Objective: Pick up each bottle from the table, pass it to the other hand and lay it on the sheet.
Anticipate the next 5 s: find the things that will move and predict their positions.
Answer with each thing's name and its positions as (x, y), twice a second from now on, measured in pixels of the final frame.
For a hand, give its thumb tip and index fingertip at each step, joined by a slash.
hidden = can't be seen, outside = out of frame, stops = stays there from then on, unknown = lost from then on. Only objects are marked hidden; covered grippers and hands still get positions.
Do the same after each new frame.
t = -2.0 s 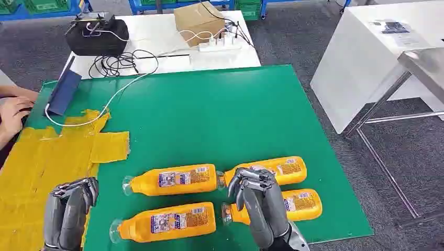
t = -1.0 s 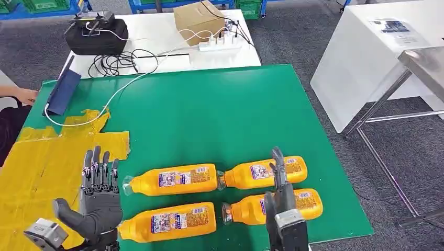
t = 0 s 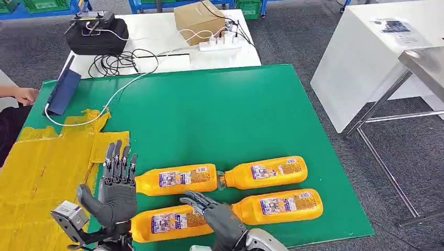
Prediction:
orange detergent bottle: (167, 223) (166, 224) (166, 225) (165, 226) (160, 219) (156, 213) (151, 206) (153, 208) (146, 216) (143, 221) (154, 217)
left robot hand: (83, 187)/(112, 144) (85, 181)/(114, 140) (88, 175)/(115, 136) (91, 170)/(117, 132) (96, 176)/(113, 138) (102, 182)/(109, 144) (107, 189)/(105, 149) (116, 195)/(111, 152) (125, 224)/(125, 160) (122, 243)/(132, 166) (148, 237)/(145, 178)
right robot hand: (189, 250)/(180, 200) (181, 249)/(175, 203) (174, 249)/(169, 207) (167, 248)/(163, 210) (169, 248)/(165, 205) (171, 249)/(167, 201) (173, 249)/(169, 196) (177, 250)/(172, 197) (181, 250)/(164, 204) (173, 250)/(157, 208) (171, 250)/(167, 216)
human hand on the left: (31, 104)/(39, 94) (31, 95)/(40, 90) (32, 86)/(41, 86) (33, 77)/(42, 83) stops

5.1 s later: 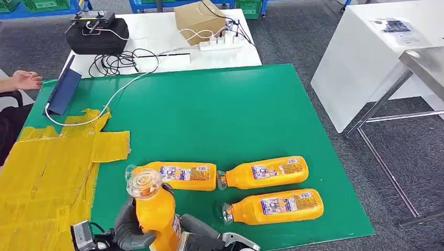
orange detergent bottle: (157, 216) (159, 219) (92, 188) (67, 186) (62, 198) (70, 202) (80, 204) (80, 199) (75, 201) (47, 201) (12, 204)
orange detergent bottle: (173, 175) (173, 175) (173, 175) (173, 175) (173, 175) (173, 175) (173, 175) (174, 176) (175, 180) (176, 176) (172, 149)
left robot hand: (153, 236)/(148, 180) (157, 238)/(153, 183) (110, 194)/(91, 155) (93, 191)/(82, 157) (95, 204)/(97, 170) (105, 214)/(117, 176) (117, 223)/(137, 180) (126, 204)/(147, 164) (128, 165)/(154, 135) (88, 135)/(133, 103) (56, 146)/(94, 106)
right robot hand: (171, 250)/(169, 218) (171, 250)/(170, 220) (182, 238)/(186, 178) (188, 228)/(192, 163) (192, 217)/(193, 156) (194, 192)/(191, 140) (197, 164)/(188, 123) (186, 184)/(173, 149) (186, 196)/(177, 164) (186, 193)/(180, 163) (178, 178)/(181, 141)
human hand on the right: outside outside outside outside outside outside outside (24, 138)/(26, 147) (60, 178)/(56, 191) (37, 185)/(34, 198) outside

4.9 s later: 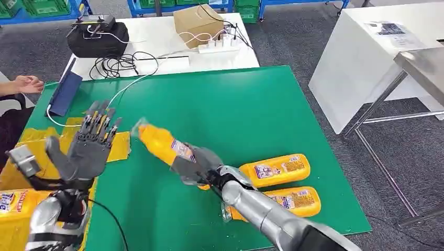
orange detergent bottle: (14, 204) (6, 207) (4, 153) (46, 97) (88, 68) (105, 57) stops
orange detergent bottle: (175, 154) (162, 130) (139, 159) (130, 174) (130, 182) (110, 189) (78, 193) (51, 203) (45, 205) (63, 208) (65, 205)
left robot hand: (52, 139)/(96, 103) (74, 171)/(85, 120) (107, 174)/(108, 114) (124, 179)/(121, 121) (128, 191)/(124, 143) (120, 200)/(118, 161) (102, 207)/(105, 175) (88, 218)/(92, 188) (85, 223)/(87, 182) (101, 230)/(99, 183) (94, 223)/(97, 181)
right robot hand: (182, 180)/(182, 144) (162, 173)/(178, 127) (146, 201)/(155, 152) (141, 212)/(147, 164) (142, 216)/(145, 169) (158, 210)/(159, 162) (185, 197)/(182, 146) (214, 204)/(207, 152) (243, 247)/(239, 194) (257, 250)/(259, 199) (264, 246)/(266, 198)
human hand on the left: (35, 77)/(44, 83) (31, 71)/(42, 79) (31, 74)/(41, 82) (30, 74)/(40, 81) (26, 71)/(37, 79) (27, 78)/(37, 82) (30, 93)/(38, 88) (31, 101)/(39, 92) stops
human hand on the right: outside outside outside (25, 80)/(32, 87) (81, 51)/(92, 61) outside outside outside outside outside outside

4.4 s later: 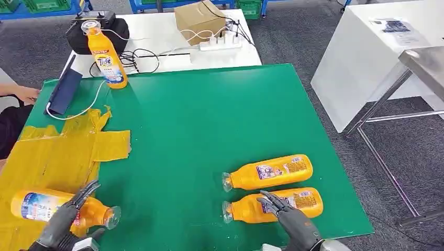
orange detergent bottle: (62, 209) (65, 205) (67, 202) (64, 198) (36, 191) (11, 189) hidden (15, 111) (45, 97) (95, 74) (105, 69)
orange detergent bottle: (275, 207) (279, 206) (282, 205) (284, 204) (284, 204) (288, 204) (287, 195) (259, 181) (224, 168) (193, 157) (176, 156)
orange detergent bottle: (270, 172) (270, 172) (270, 172) (270, 171) (270, 169) (271, 168) (268, 163) stops
left robot hand: (103, 231)/(99, 184) (95, 225)/(97, 182) (88, 219)/(95, 179) (82, 212)/(94, 176) (83, 203)/(94, 169) (91, 188)/(103, 155) (96, 184)/(111, 151) (77, 197)/(106, 154) (91, 208)/(119, 150) (135, 216)/(145, 143) (151, 202)/(154, 134)
right robot hand: (255, 250)/(257, 199) (262, 247)/(265, 198) (269, 244)/(272, 197) (276, 239)/(278, 194) (281, 229)/(283, 188) (290, 223)/(291, 187) (293, 215)/(294, 183) (260, 208)/(270, 174) (224, 202)/(238, 164) (197, 193)/(210, 154) (181, 193)/(194, 153)
human hand on the right: outside outside outside (59, 176)/(56, 193) (51, 165)/(46, 188) (49, 164)/(39, 189) outside outside outside (83, 51)/(103, 56) outside

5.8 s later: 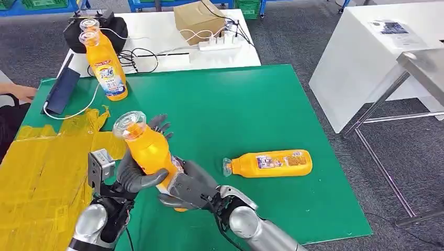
orange detergent bottle: (105, 69) (105, 69) (105, 69) (105, 69) (106, 69) (109, 70) (115, 69) (113, 72) (103, 75) (102, 72) (103, 71)
orange detergent bottle: (154, 158) (155, 161) (129, 161) (104, 166) (87, 180) (79, 184) (87, 176) (105, 171) (108, 169) (93, 169) (61, 173)
orange detergent bottle: (270, 164) (270, 164) (270, 164) (270, 164) (270, 164) (270, 163) (275, 163) (280, 171) (268, 166) (238, 142) (187, 144)
left robot hand: (167, 172)/(161, 116) (167, 175)/(161, 133) (148, 172)/(122, 140) (128, 175)/(102, 147) (113, 187)/(107, 156) (107, 191)/(106, 158) (113, 184)/(117, 145) (138, 173)/(142, 136) (147, 168)/(140, 128) (118, 185)/(119, 136) (113, 198)/(114, 157)
right robot hand: (160, 198)/(172, 157) (160, 200)/(173, 160) (173, 196)/(181, 148) (199, 190)/(203, 138) (243, 182)/(242, 133) (273, 176)/(267, 132) (288, 183)/(283, 143) (293, 198)/(295, 164) (279, 196)/(285, 165) (247, 185)/(258, 149) (203, 194)/(214, 148)
human hand on the left: (31, 102)/(38, 92) (31, 101)/(38, 92) (31, 101)/(38, 92) (31, 101)/(38, 92) (31, 102)/(39, 92) (35, 102)/(43, 92) (41, 101)/(49, 92) (37, 105)/(45, 96) (26, 109)/(34, 100) (26, 104)/(33, 95) (27, 103)/(35, 93)
human hand on the right: outside outside outside outside outside outside outside outside (44, 137)/(57, 143) (54, 159)/(51, 169) (56, 163)/(44, 178)

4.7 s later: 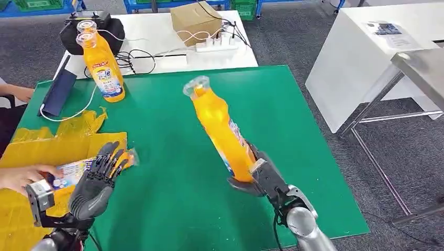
orange detergent bottle: (87, 170) (44, 175) (12, 177) hidden (26, 103) (69, 92) (105, 83) stops
orange detergent bottle: (222, 132) (164, 153) (137, 173) (136, 183) (137, 183) (136, 184) (137, 183) (93, 175) (54, 192) (51, 197) (54, 198)
left robot hand: (101, 196)/(112, 143) (121, 200)/(115, 166) (132, 201)/(131, 157) (134, 201)/(142, 144) (137, 201)/(144, 144) (144, 203)/(144, 151) (153, 201)/(147, 157) (116, 188)/(105, 150) (83, 201)/(74, 168) (76, 210)/(72, 169) (76, 214)/(76, 168)
right robot hand: (229, 181)/(245, 142) (186, 203)/(194, 152) (167, 221)/(168, 167) (165, 230)/(165, 178) (163, 230)/(164, 179) (165, 226)/(163, 174) (170, 216)/(167, 162) (199, 197)/(203, 137) (210, 189)/(214, 127) stops
human hand on the right: (61, 173)/(47, 186) (52, 156)/(42, 173) (42, 155)/(32, 176) outside outside outside (91, 57)/(107, 70) (34, 102)/(43, 107) outside outside outside

